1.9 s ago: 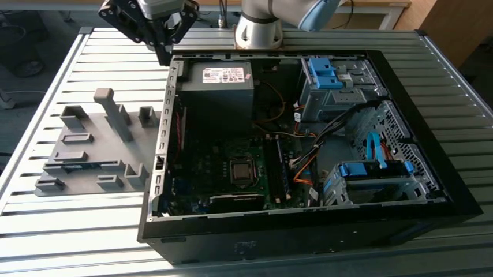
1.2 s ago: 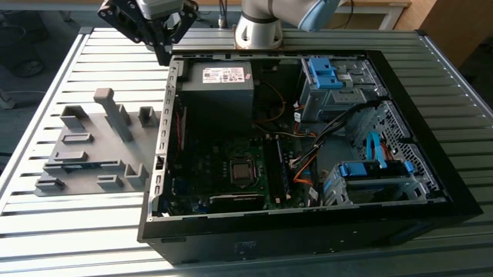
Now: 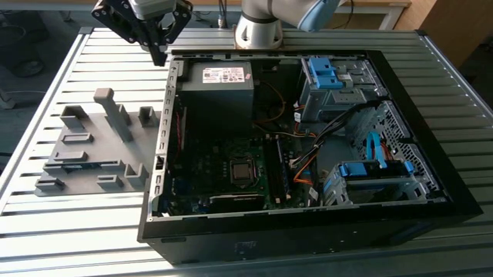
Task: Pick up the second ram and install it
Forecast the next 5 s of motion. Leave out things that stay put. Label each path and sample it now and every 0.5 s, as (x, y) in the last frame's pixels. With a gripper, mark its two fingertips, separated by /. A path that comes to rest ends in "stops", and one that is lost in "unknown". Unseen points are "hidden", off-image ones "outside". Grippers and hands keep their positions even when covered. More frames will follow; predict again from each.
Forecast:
gripper: (162, 68)/(161, 68) (159, 68)/(159, 68) (157, 68)/(157, 68) (156, 68)/(155, 68) (154, 68)/(154, 68) (153, 68)/(152, 68) (151, 68)/(151, 68) (148, 68)/(148, 68) (143, 68)/(143, 68) stops

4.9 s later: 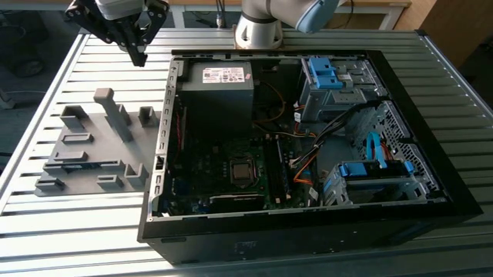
gripper: (142, 68)/(141, 68) (139, 68)/(138, 68) (132, 69)/(132, 69) (124, 69)/(123, 69) (118, 69)/(118, 69) (117, 70)/(116, 70) (105, 72)/(105, 72) (94, 74)/(94, 74) (85, 77)/(85, 77) (71, 80)/(71, 80) (57, 82)/(56, 82)

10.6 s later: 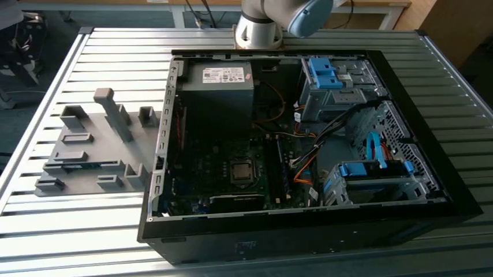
gripper: (37, 89)/(36, 89) (37, 90)/(37, 91) (38, 92)/(38, 92) (40, 94)/(40, 94) (41, 96)/(41, 96) (43, 97)/(43, 97) (44, 99)/(44, 99) (45, 100)/(45, 100) (46, 101)/(46, 101) stops

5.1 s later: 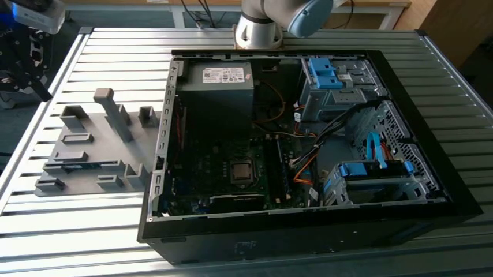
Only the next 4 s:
gripper: (48, 103)/(47, 104) (48, 103)/(47, 104) (48, 103)/(47, 104) (48, 104)/(48, 104) (48, 104)/(48, 104) (49, 105)/(49, 106) (51, 107)/(51, 108) (52, 109)/(52, 109) (54, 111)/(54, 112)

